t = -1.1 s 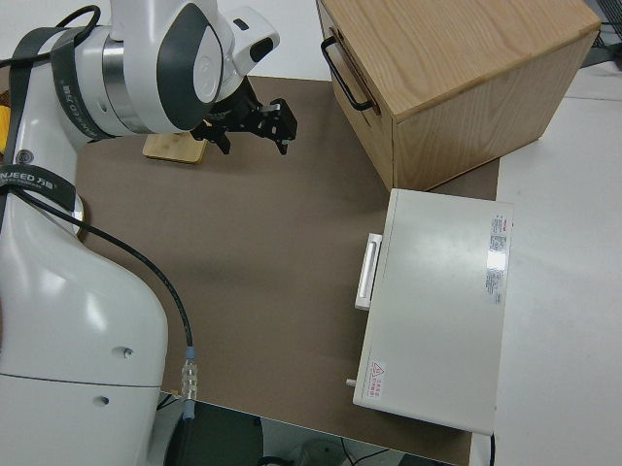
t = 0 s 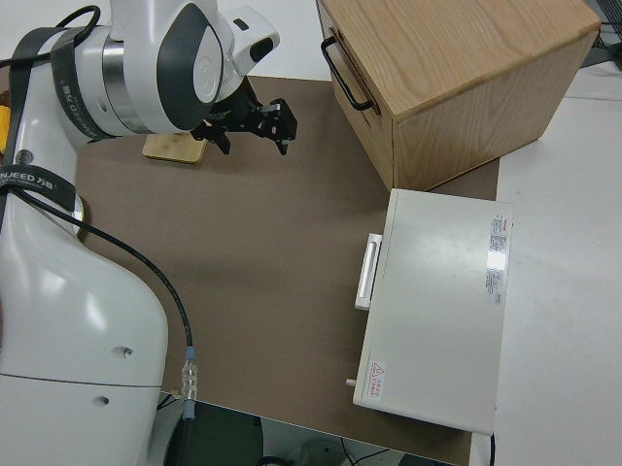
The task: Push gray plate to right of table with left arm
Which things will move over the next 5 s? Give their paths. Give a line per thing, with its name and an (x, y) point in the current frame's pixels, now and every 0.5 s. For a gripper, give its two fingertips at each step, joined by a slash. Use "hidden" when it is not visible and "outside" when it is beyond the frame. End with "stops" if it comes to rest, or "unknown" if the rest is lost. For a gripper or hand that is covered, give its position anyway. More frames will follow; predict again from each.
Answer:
gray plate: (46, 213) (46, 213) (46, 213) (46, 213) (46, 213) (45, 213) (44, 214) (54, 220) (70, 230) (86, 239) (119, 246)
left gripper: outside outside outside outside outside outside (12, 214)/(12, 208) (21, 219)/(21, 213) (37, 229)/(37, 223) (53, 238)/(53, 232) (86, 247)/(86, 241)

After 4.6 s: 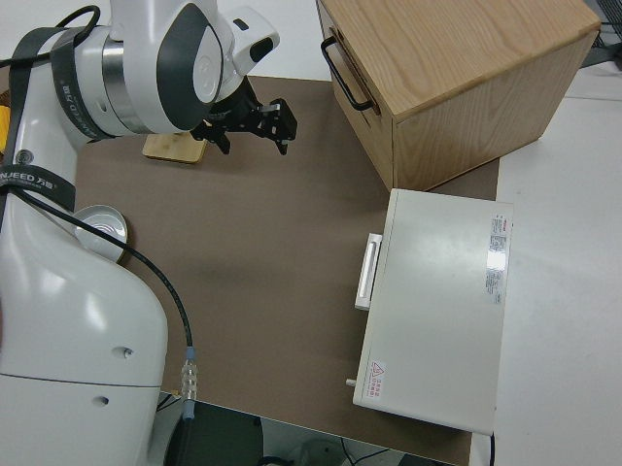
gray plate: (89, 241) (127, 248) (164, 254) (197, 258) (225, 261) (240, 263) stops
left gripper: (56, 240)/(56, 234) (94, 249)/(94, 243) (131, 258)/(131, 252) (163, 264)/(163, 258) (191, 270)/(191, 264) (208, 271)/(208, 265) (214, 267)/(216, 262) (204, 258)/(206, 253) (160, 239)/(163, 234) (118, 221)/(121, 216) (81, 205)/(84, 200)

